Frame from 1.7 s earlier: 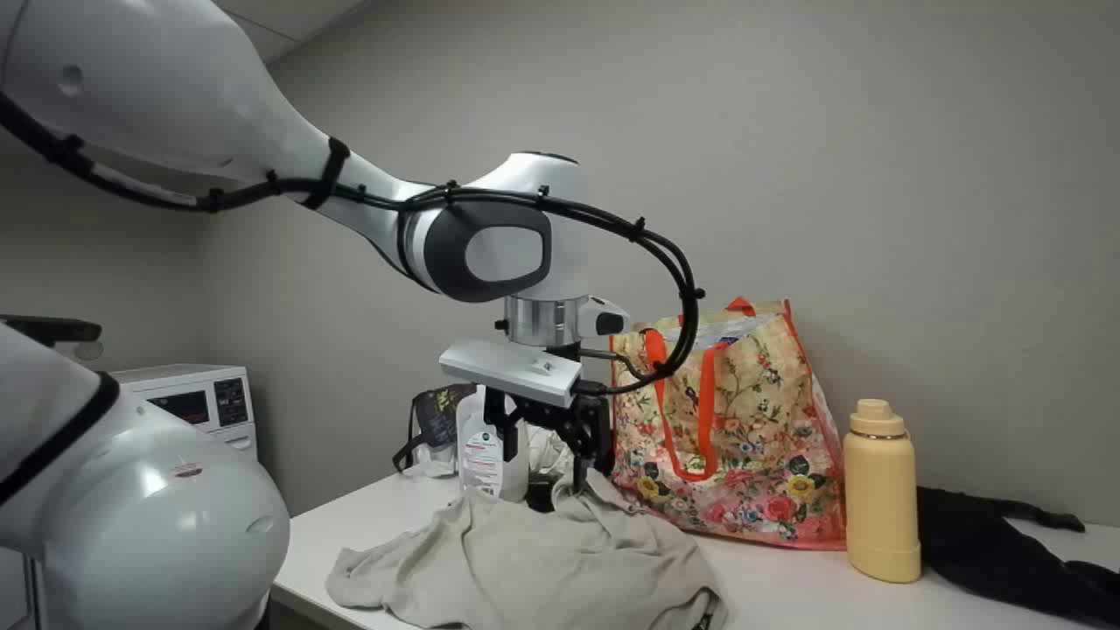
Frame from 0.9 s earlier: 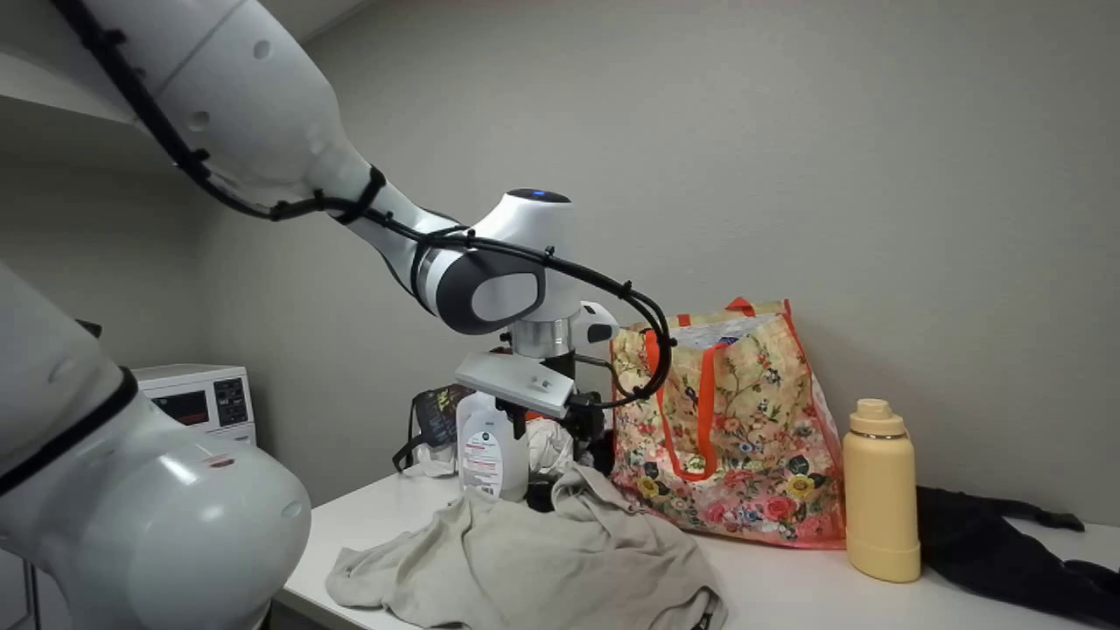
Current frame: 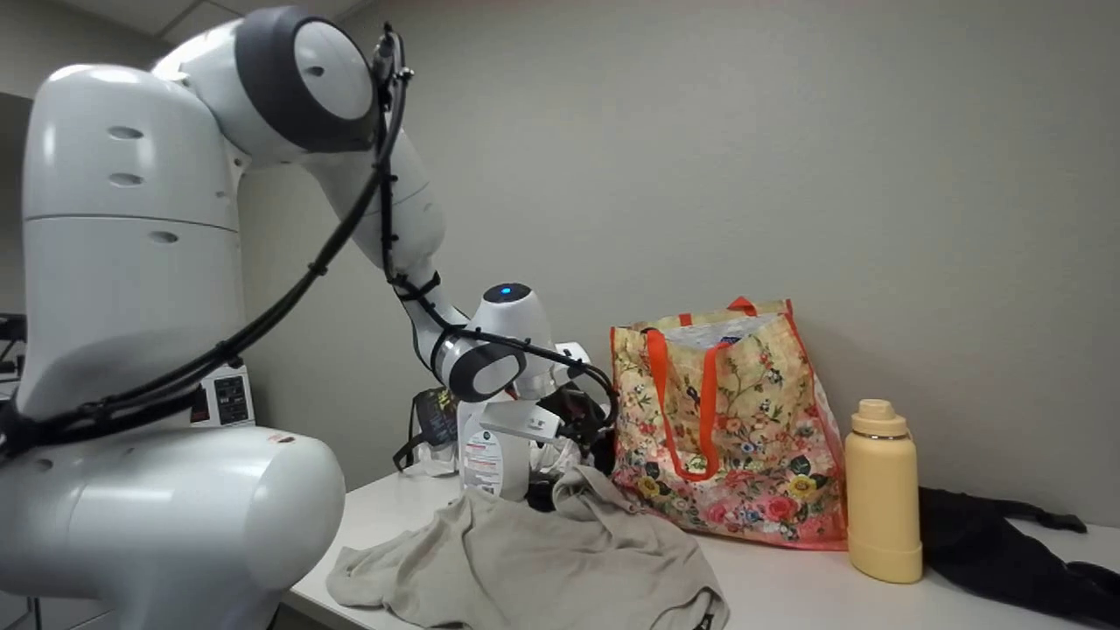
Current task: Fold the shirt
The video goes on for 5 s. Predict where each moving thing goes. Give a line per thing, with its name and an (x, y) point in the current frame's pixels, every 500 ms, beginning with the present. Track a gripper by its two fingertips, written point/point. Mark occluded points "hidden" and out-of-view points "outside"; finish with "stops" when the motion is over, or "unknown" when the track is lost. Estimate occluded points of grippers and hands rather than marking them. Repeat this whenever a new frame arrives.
gripper: (586, 453)/(545, 445) (600, 455)/(561, 454) (628, 495)/(594, 497) (626, 489)/(614, 491) (597, 467)/(595, 467) (554, 428)/(552, 428) (554, 375)/(552, 375) (527, 399)/(526, 399) (446, 446)/(444, 446) (388, 453)/(386, 453) (399, 463)/(397, 462)

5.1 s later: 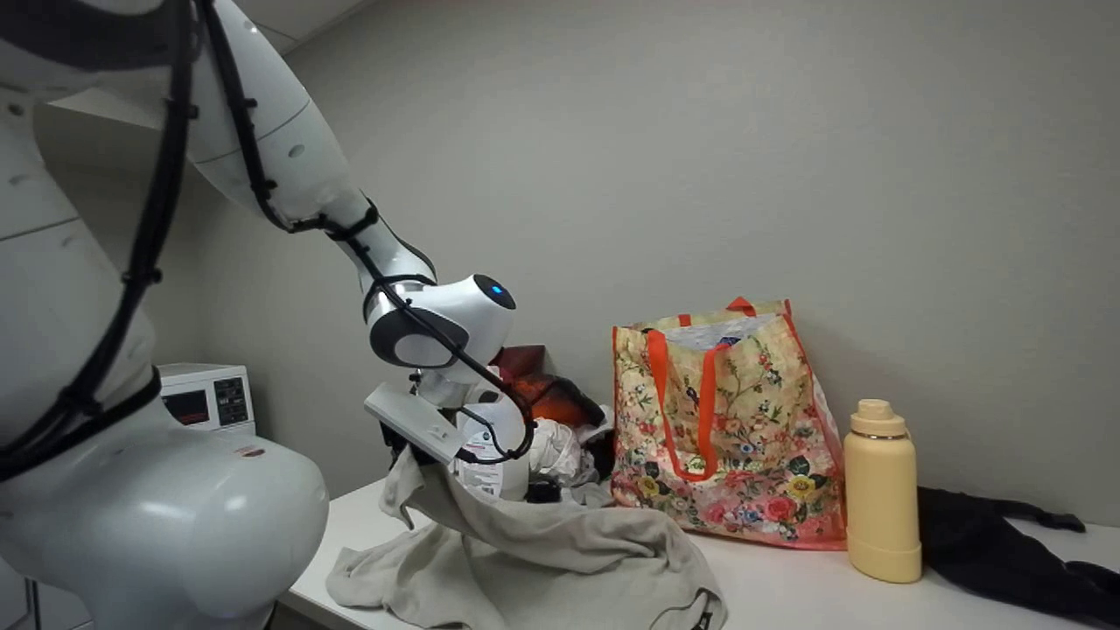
gripper: (399, 470)/(398, 469) (375, 492)/(374, 491) (369, 512)/(352, 497) (425, 519)/(381, 491) (494, 542)/(443, 516) (504, 591)/(452, 558) outside/(453, 596) outside outside outside (481, 606)/(477, 603)

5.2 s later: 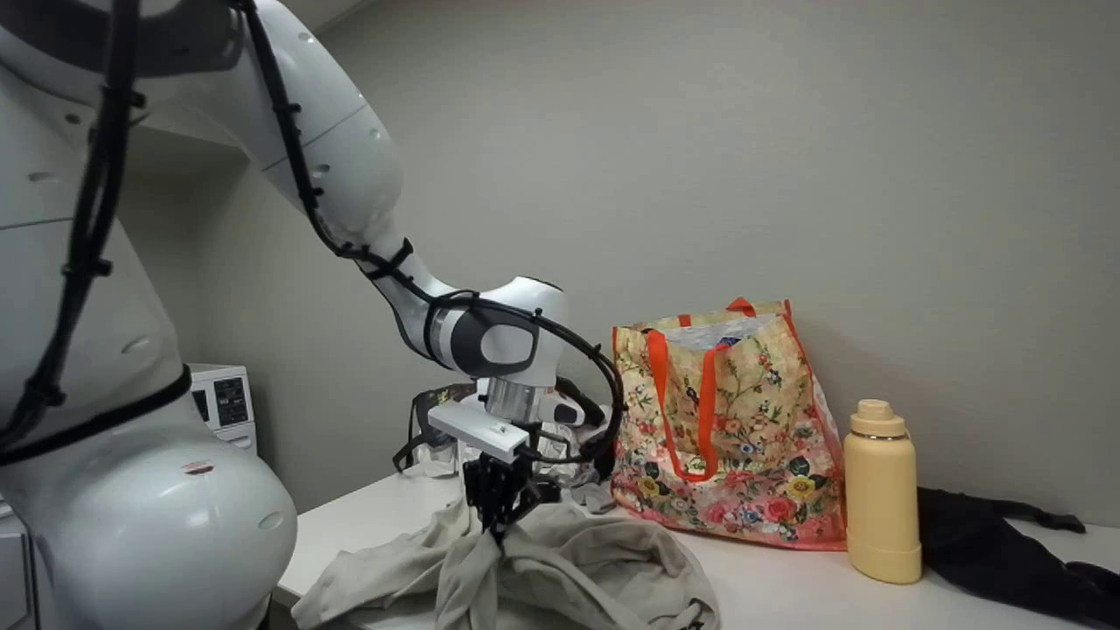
gripper: (494, 548)/(490, 545) (498, 485)/(494, 483) (497, 513)/(477, 501) (530, 556)/(478, 535) (492, 583)/(439, 554) (505, 590)/(456, 559) outside/(440, 593) outside/(441, 600) (463, 619)/(448, 595) (443, 534)/(442, 532) (447, 469)/(445, 468)

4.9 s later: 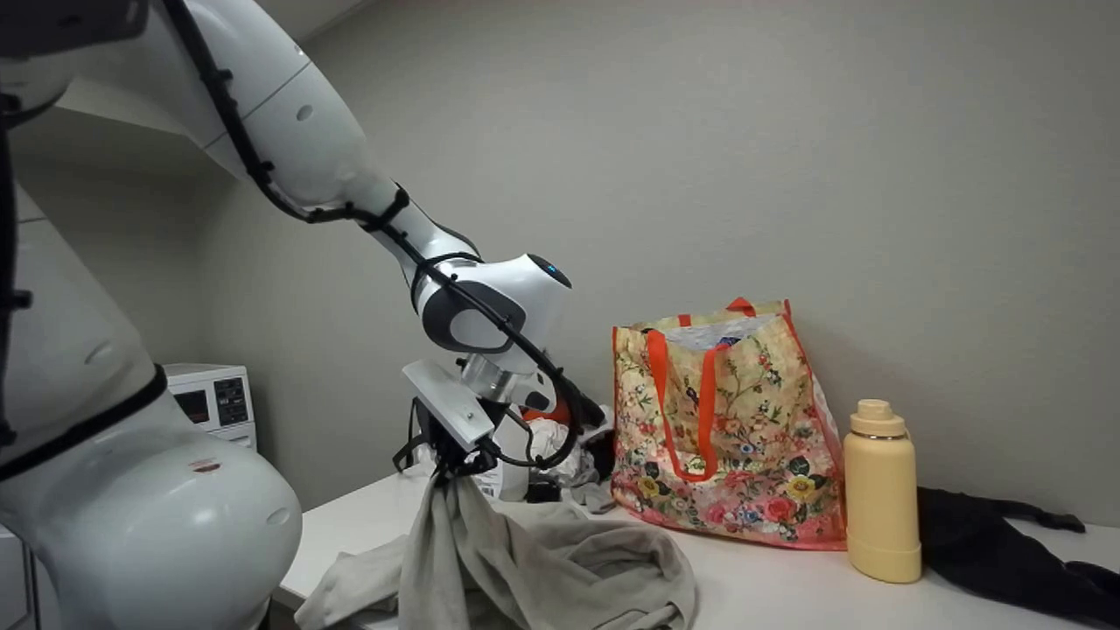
gripper: (441, 483)/(440, 481) (466, 477)/(465, 475) (483, 530)/(474, 520) (497, 515)/(463, 493) (474, 508)/(430, 478) (482, 548)/(436, 516) (484, 587)/(436, 552) outside/(426, 593) outside/(418, 612) (406, 544)/(406, 544) (401, 468)/(401, 468)

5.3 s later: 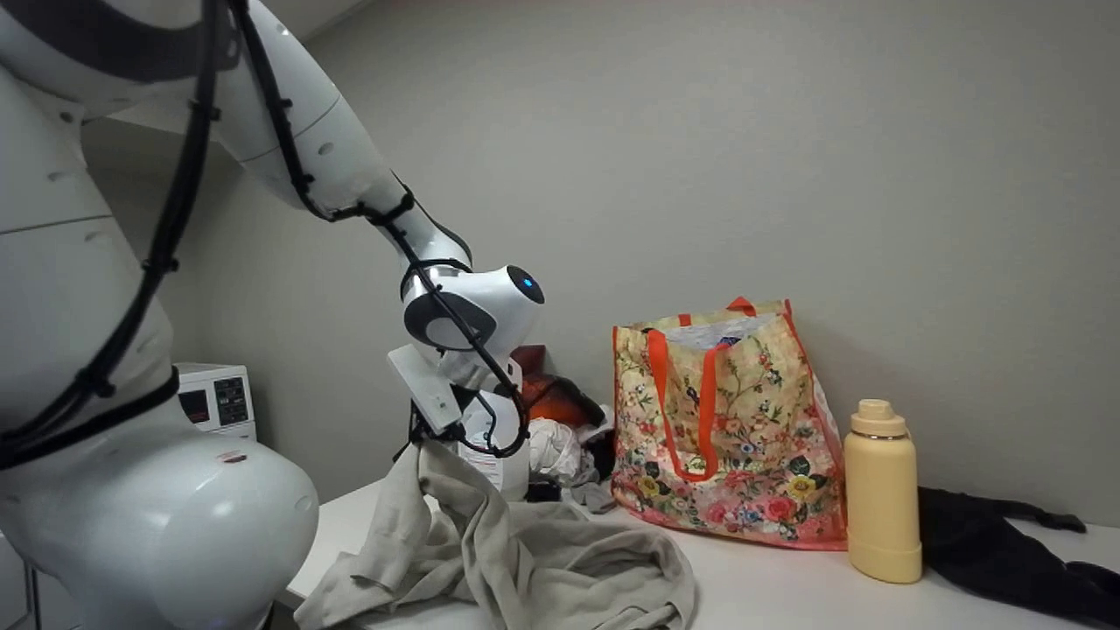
gripper: (417, 440)/(417, 439) (458, 432)/(457, 431) (503, 435)/(502, 434) (513, 467)/(507, 457) (508, 472)/(481, 449) (570, 477)/(532, 454) (645, 529)/(601, 500) (678, 595)/(631, 555) outside/(622, 598) outside/(616, 614) outside/(630, 628)

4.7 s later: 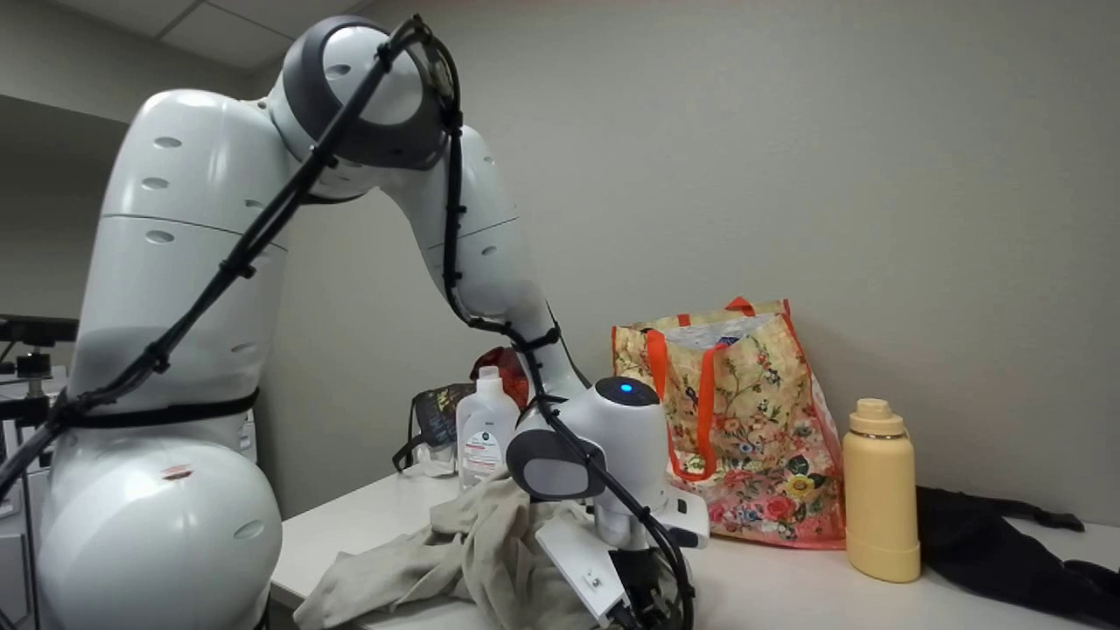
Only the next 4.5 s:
beige shirt: (506, 565) (500, 558) (493, 551) (482, 537) (455, 528) (429, 536) (420, 544) stops
gripper: outside/(624, 625) (636, 628)/(633, 624) (617, 553)/(613, 550) (566, 458)/(562, 456) (466, 431)/(462, 430) (403, 452)/(399, 451) (385, 484)/(381, 482) (393, 518)/(390, 516) (394, 536)/(392, 534) (412, 525)/(401, 514)

